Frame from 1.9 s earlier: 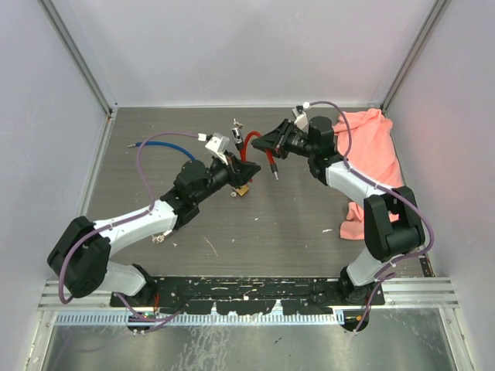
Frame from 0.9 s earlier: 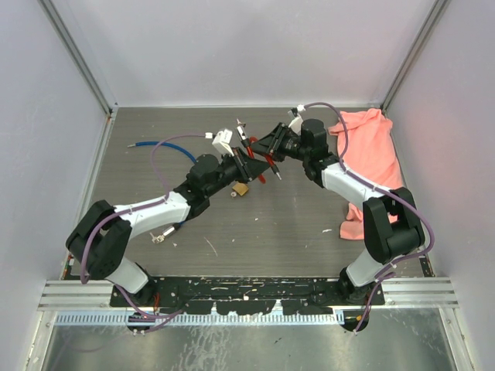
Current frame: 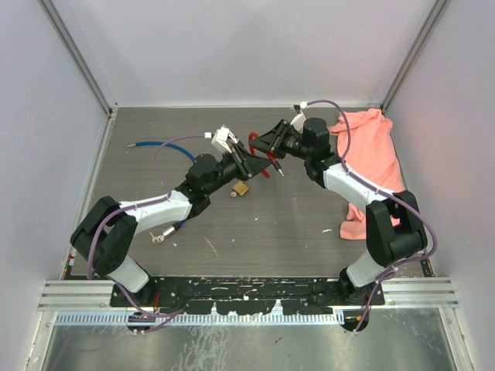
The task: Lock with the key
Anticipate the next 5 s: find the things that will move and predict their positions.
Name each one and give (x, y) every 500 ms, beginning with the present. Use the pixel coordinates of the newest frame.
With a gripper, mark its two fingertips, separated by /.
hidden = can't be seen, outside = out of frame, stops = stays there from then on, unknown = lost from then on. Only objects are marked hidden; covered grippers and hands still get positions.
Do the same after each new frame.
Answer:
red cable lock: (257, 155) (255, 156) (254, 158) (263, 167) (276, 182) (273, 193) (265, 192) (265, 192) (267, 194) (270, 198) (272, 198)
robot's left gripper: (269, 161)/(271, 160) (270, 160)/(273, 159) (272, 162)/(274, 161) (260, 157)/(262, 156) (258, 162)/(259, 162) (249, 167)/(250, 167) (227, 162)/(230, 161) (224, 160)/(227, 159) (233, 170)/(236, 170) (245, 184)/(247, 185) (248, 191)/(250, 193)
robot's right gripper: (249, 144)/(251, 145) (247, 146)/(248, 147) (245, 147)/(247, 149) (257, 139)/(263, 146) (266, 143)/(271, 142) (286, 152)/(296, 149) (303, 173)/(316, 180) (319, 196)/(330, 204) (324, 204)/(334, 211) (315, 195)/(326, 202) (317, 197)/(318, 197)

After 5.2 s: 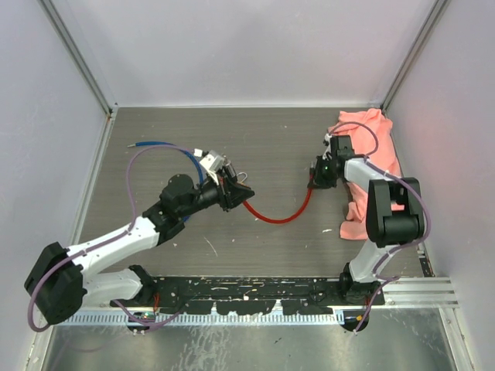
red cable lock: (272, 196) (275, 174) (274, 184) (277, 185) (280, 185) (280, 185) (281, 184) (283, 185) (286, 188) (289, 190) (290, 190)
robot's left gripper: (250, 188)/(252, 190) (259, 170)/(260, 172) (260, 184)/(260, 185) (268, 182)/(267, 182) (269, 184)/(268, 184) (270, 182)/(269, 182) (270, 182)/(269, 182) (271, 182)/(270, 182) (274, 187)/(273, 187) (275, 190)/(274, 189) (275, 191)/(274, 191)
robot's right gripper: (311, 187)/(312, 187) (305, 149)/(307, 149) (290, 160)/(292, 158) (288, 167)/(289, 165) (291, 164)/(292, 162) (292, 161)/(293, 158) (292, 160)/(294, 158) (293, 162)/(294, 160) (296, 165)/(297, 163) (299, 167)/(300, 164) (300, 167)/(301, 165)

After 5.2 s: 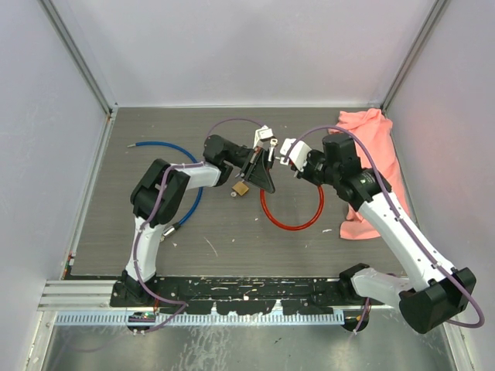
red cable lock: (290, 191) (290, 192) (290, 193) (287, 195) (281, 196) (291, 203) (299, 211) (299, 211) (290, 192) (284, 181) (283, 187)
robot's left gripper: (275, 192)/(274, 192) (276, 192)/(275, 192) (278, 196)/(277, 196) (278, 198)/(277, 198) (283, 202)/(282, 202) (288, 197)/(286, 198) (281, 196)/(280, 196) (284, 180)/(284, 180) (266, 145)/(268, 148) (260, 169)/(262, 172) (259, 173)/(261, 175)
robot's right gripper: (300, 169)/(301, 166) (299, 168)/(300, 165) (298, 170)/(299, 167) (295, 173)/(297, 171) (284, 176)/(286, 174) (290, 163)/(291, 162) (288, 164)/(288, 164) (289, 185)/(297, 167) (310, 158)/(335, 144) (305, 184)/(315, 197) (318, 170)/(333, 184)

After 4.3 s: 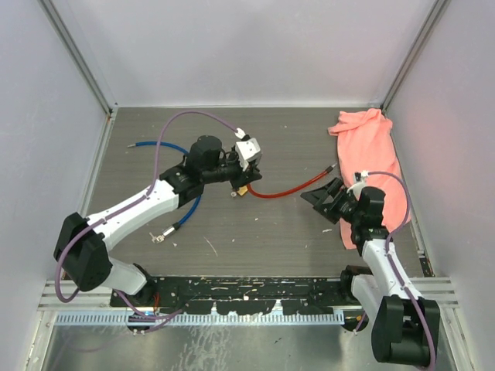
red cable lock: (284, 179) (283, 185) (284, 192) (285, 194) (286, 195) (286, 193) (280, 192) (273, 189) (267, 191) stops
robot's left gripper: (260, 172)/(261, 175) (262, 160)/(265, 162) (262, 193)/(264, 195) (262, 198)/(264, 200) (264, 197)/(266, 199) (267, 196)/(269, 198) (261, 185)/(262, 187) (261, 190)/(261, 192) (255, 189)/(255, 190) (255, 193)/(255, 195) (259, 195)/(258, 197)
robot's right gripper: (303, 193)/(314, 204) (316, 166)/(330, 182) (320, 171)/(335, 182) (318, 172)/(330, 176) (323, 174)/(331, 175) (324, 175)/(326, 175) (314, 158)/(315, 158) (288, 165)/(289, 163) (280, 173)/(281, 171) (277, 175)/(278, 172) (275, 175)/(276, 172)

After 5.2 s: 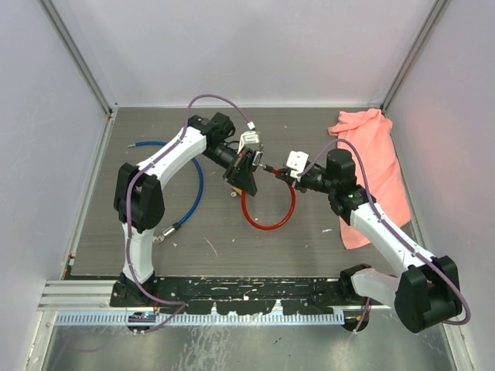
robot's left gripper: (257, 192)/(256, 193) (255, 192)/(253, 193) (256, 191)/(255, 192) (256, 191)/(255, 192) (257, 194)/(255, 196) (258, 203)/(256, 205) (260, 206)/(258, 207) (258, 206)/(256, 208) stops

